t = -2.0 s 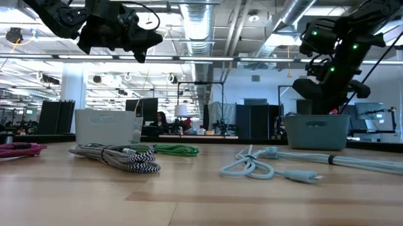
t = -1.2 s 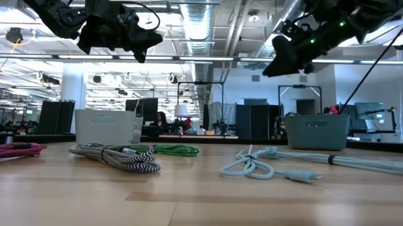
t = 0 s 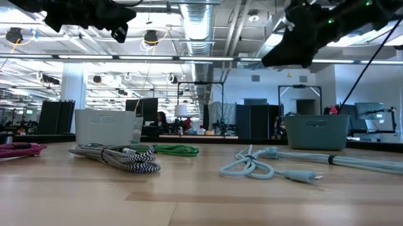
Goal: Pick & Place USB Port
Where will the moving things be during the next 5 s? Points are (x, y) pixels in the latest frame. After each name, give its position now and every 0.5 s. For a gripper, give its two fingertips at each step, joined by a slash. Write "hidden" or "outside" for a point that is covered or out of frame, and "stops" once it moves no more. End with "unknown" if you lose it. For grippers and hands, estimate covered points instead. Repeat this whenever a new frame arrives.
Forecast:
white cable bundle with black strap: (340, 159) (340, 159) (340, 159) (340, 159) (338, 160) (331, 151) (312, 98) (300, 70) (305, 80) (308, 107) (308, 121)
robot's left gripper: (135, 15)/(134, 15) (138, 23)/(138, 23) (141, 30)/(140, 29) stops
robot's right gripper: (262, 61)/(263, 64) (280, 51)/(282, 57) (314, 102)/(318, 105) (363, 142)/(365, 143) (361, 167)/(362, 167) (355, 165)/(355, 165) (327, 98)/(327, 98) (312, 64)/(312, 64) (312, 75)/(312, 75) (313, 107)/(313, 107) (315, 123)/(315, 123)

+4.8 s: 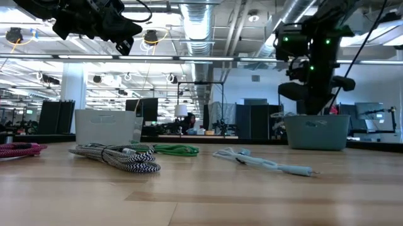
robot's left gripper: (140, 30)/(140, 30) (140, 30)/(140, 30) (140, 30)/(140, 30) (140, 30)/(140, 30) (140, 30)/(140, 30) (133, 32)/(132, 31) (91, 15)/(91, 15) (86, 34)/(86, 34) (70, 46)/(70, 46) (55, 72)/(55, 72) (31, 82)/(31, 81)
robot's right gripper: (310, 119)/(310, 119) (315, 124)/(315, 124) (317, 126)/(317, 126) (313, 127)/(319, 126) (283, 101)/(288, 101) (258, 71)/(260, 72) (260, 66)/(261, 67) (260, 66)/(261, 66) (274, 75)/(276, 76) (279, 76)/(281, 74) (278, 72)/(281, 69)

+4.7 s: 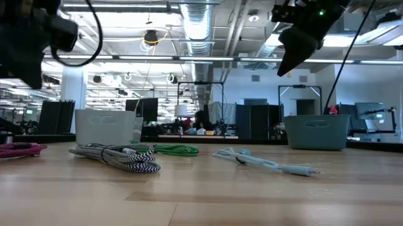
pink braided cable: (18, 150) (18, 150) (18, 150) (18, 150) (18, 150) (18, 150) (20, 154) (38, 129) (93, 99) (123, 65) (117, 76)
robot's left gripper: (38, 87)/(38, 87) (41, 73)/(42, 72) outside (6, 133)/(15, 129) (11, 134)/(19, 130) (19, 136)/(28, 132) (15, 162)/(21, 157) (62, 126)/(62, 126) (118, 70)/(118, 70) (124, 39)/(124, 39) (118, 51)/(118, 51)

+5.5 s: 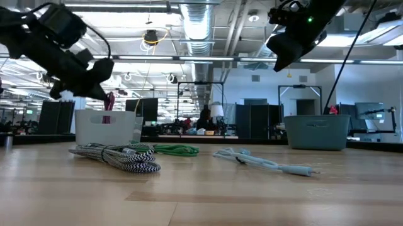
green cable: (165, 150) (165, 150) (165, 150) (165, 150) (165, 150) (165, 150) (165, 150) (165, 150) (165, 150) (169, 150) (178, 129)
robot's left gripper: (106, 99)/(106, 99) (111, 94)/(113, 93) (115, 98)/(120, 94) (126, 86)/(125, 81) (121, 108)/(119, 105) (153, 84)/(151, 83) (144, 95)/(141, 94) (129, 128)/(126, 129) (132, 146)/(128, 149) (132, 155)/(131, 156) (150, 137)/(150, 138)

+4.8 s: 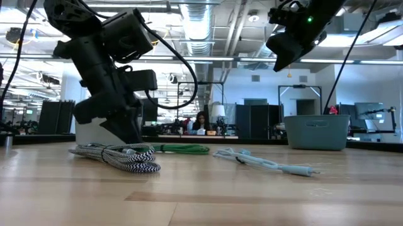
green cable: (174, 149) (184, 100) (187, 68) (197, 53) (200, 46) (199, 44) (198, 43) (197, 43) (207, 46) (235, 50) (262, 54)
robot's left gripper: (139, 151)/(139, 151) (163, 105)/(163, 105) (165, 79)/(164, 79) (181, 66)/(181, 66) (186, 62)/(186, 62) (186, 61)/(186, 61) (186, 61)/(186, 61) (186, 62)/(186, 62) (186, 64)/(186, 62) (183, 54)/(183, 51) (161, 47)/(160, 43)
robot's right gripper: (275, 71)/(280, 68) (276, 81)/(279, 78) (280, 27)/(279, 28) (279, 24)/(278, 25) (251, 29)/(251, 33) (212, 35)/(217, 40) (203, 32)/(207, 36) (205, 27)/(207, 29) (206, 29)/(206, 30) (212, 36)/(212, 36) (264, 35)/(264, 35)

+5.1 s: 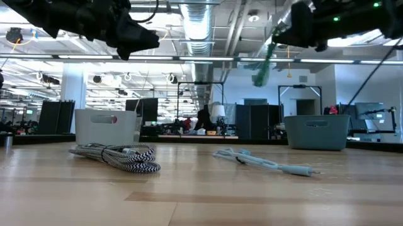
green cable: (268, 55) (303, 87) (314, 105) (316, 113) (316, 120) (316, 126) stops
robot's right gripper: (273, 40)/(273, 40) (306, 68)/(306, 68) (314, 89)/(314, 89) (316, 98)/(317, 98) (311, 94)/(318, 96) (294, 53)/(292, 59) (285, 22)/(280, 28) (262, 24)/(259, 29) (245, 78)/(242, 79) (253, 113)/(247, 113) (242, 121)/(237, 121)

